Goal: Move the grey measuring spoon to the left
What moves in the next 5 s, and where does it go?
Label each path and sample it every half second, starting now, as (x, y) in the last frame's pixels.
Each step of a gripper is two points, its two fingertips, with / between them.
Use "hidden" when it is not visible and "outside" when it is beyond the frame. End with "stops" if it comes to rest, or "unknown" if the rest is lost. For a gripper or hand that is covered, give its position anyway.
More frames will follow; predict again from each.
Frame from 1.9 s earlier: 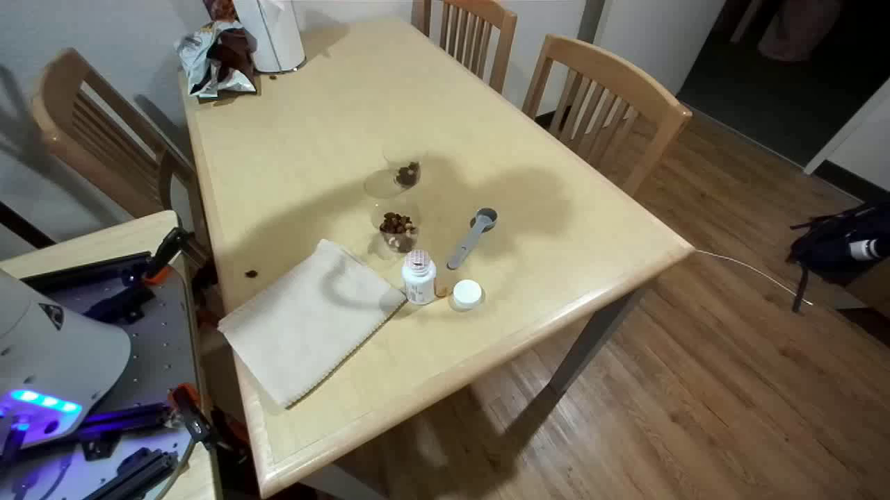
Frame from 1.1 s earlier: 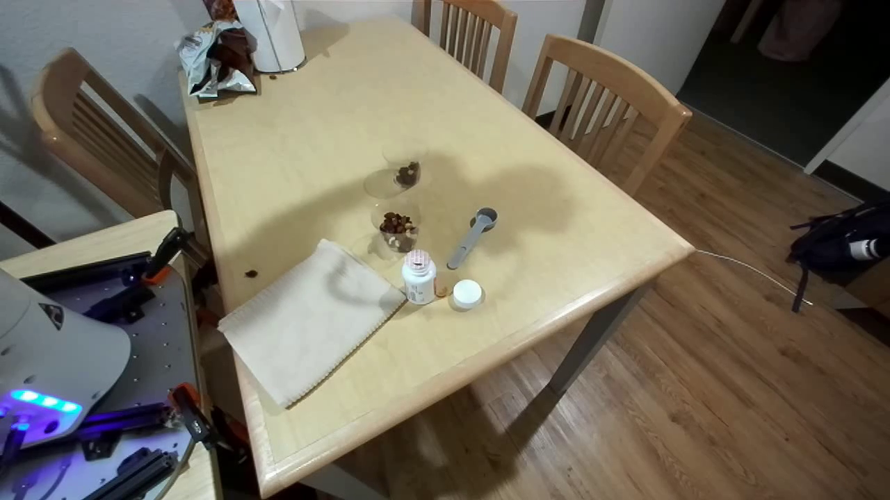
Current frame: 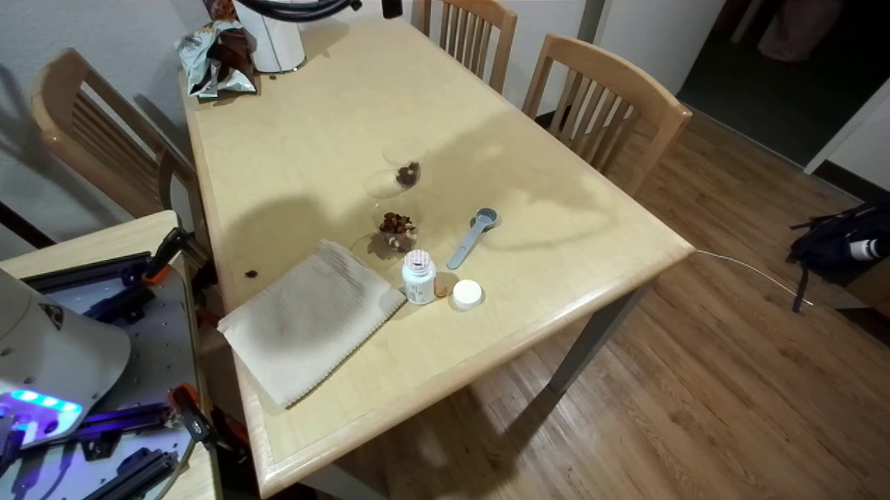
gripper: (391, 16)/(333, 4) (409, 19)/(348, 7) (477, 99)/(414, 85) (483, 121)/(422, 109) (481, 153)/(424, 139) (495, 201)/(444, 186) (510, 235)/(459, 219) (515, 233)/(464, 218) (522, 240)/(472, 229) (506, 248)/(458, 235) (501, 249)/(453, 235)

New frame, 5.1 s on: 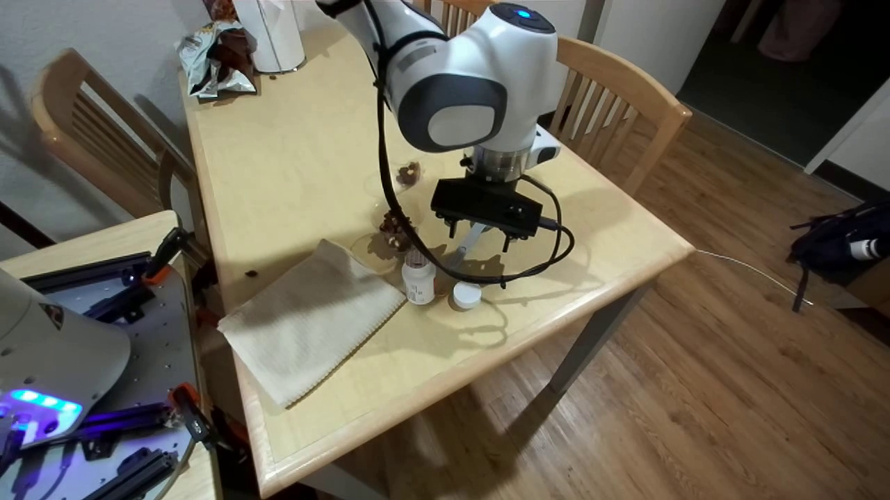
grey measuring spoon: (474, 235) (474, 235) (475, 235) (481, 231) (488, 218) (483, 191) (474, 169) (464, 166) (454, 166) (444, 165) (433, 160)
gripper: (503, 249)/(455, 236) (507, 241)/(461, 231) (497, 234)/(465, 228) (489, 232)/(478, 230) (496, 221)/(485, 220) (489, 192)/(477, 193) (478, 166)/(466, 169) (468, 165)/(456, 168) (452, 167)/(440, 170) (452, 169)/(440, 172) (441, 146)/(429, 149)

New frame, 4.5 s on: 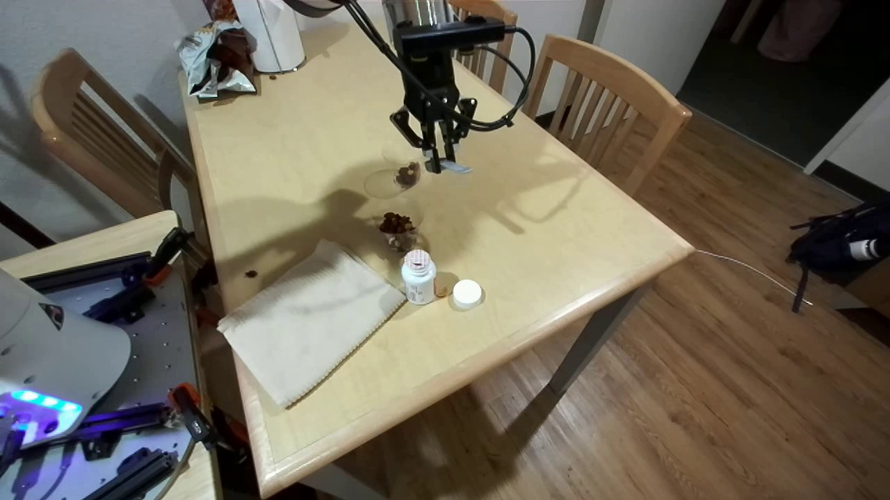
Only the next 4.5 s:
grey measuring spoon: (444, 165) (433, 160) (422, 154) (411, 149) (408, 156) (405, 162) (404, 168) (407, 170) (422, 163) (428, 160)
gripper: (452, 169)/(440, 172) (439, 144)/(428, 148) (419, 139)/(410, 143) (417, 153)/(408, 156) (412, 167)/(404, 170) (412, 167)/(403, 170) (412, 167)/(403, 170) (418, 163)/(396, 169) (425, 148)/(388, 160) (428, 120)/(391, 135)

